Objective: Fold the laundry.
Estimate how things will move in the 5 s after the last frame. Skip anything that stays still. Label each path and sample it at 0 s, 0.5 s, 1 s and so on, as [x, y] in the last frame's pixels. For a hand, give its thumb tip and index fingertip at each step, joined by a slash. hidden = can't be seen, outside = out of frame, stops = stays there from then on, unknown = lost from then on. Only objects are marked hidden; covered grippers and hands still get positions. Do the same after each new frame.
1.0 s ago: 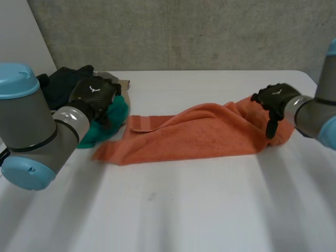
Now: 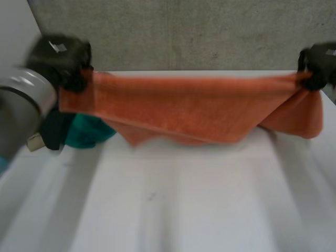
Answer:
orange towel: [192, 107] [178, 122] [163, 127] [157, 123] [180, 111] [177, 96] [176, 122] [176, 132] [178, 133] [182, 133] [185, 134]
left black robot hand: [80, 86]/[89, 71] [92, 71]/[97, 55] [93, 59]/[95, 43] [80, 59]/[81, 45] [89, 66]/[91, 53] [90, 102]/[94, 85] [80, 140]/[94, 105] [75, 160]/[92, 119] [78, 165]/[94, 129] [83, 168]/[100, 137] [88, 172]/[106, 146]
right black robot hand: [304, 85]/[300, 72] [279, 143]/[268, 110] [260, 172]/[249, 138] [264, 138]/[261, 128] [285, 88]/[278, 79] [271, 110]/[263, 96] [282, 159]/[269, 125] [277, 168]/[269, 144] [275, 159]/[271, 146] [282, 155]/[278, 143] [290, 151]/[284, 140]

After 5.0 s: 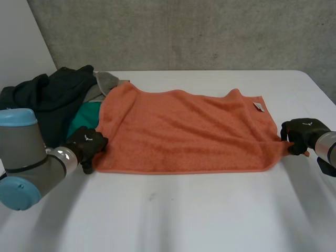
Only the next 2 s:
orange towel: [185, 134] [187, 149] [188, 164] [189, 154] [190, 151]
left black robot hand: [88, 172]/[106, 146] [67, 182]/[82, 162] [45, 193]/[58, 178] [78, 139]/[85, 128] [94, 128]/[105, 101]
right black robot hand: [290, 151]/[284, 140] [312, 175]/[298, 164] [334, 198]/[312, 187] [302, 153]/[286, 141] [296, 138]/[275, 108]

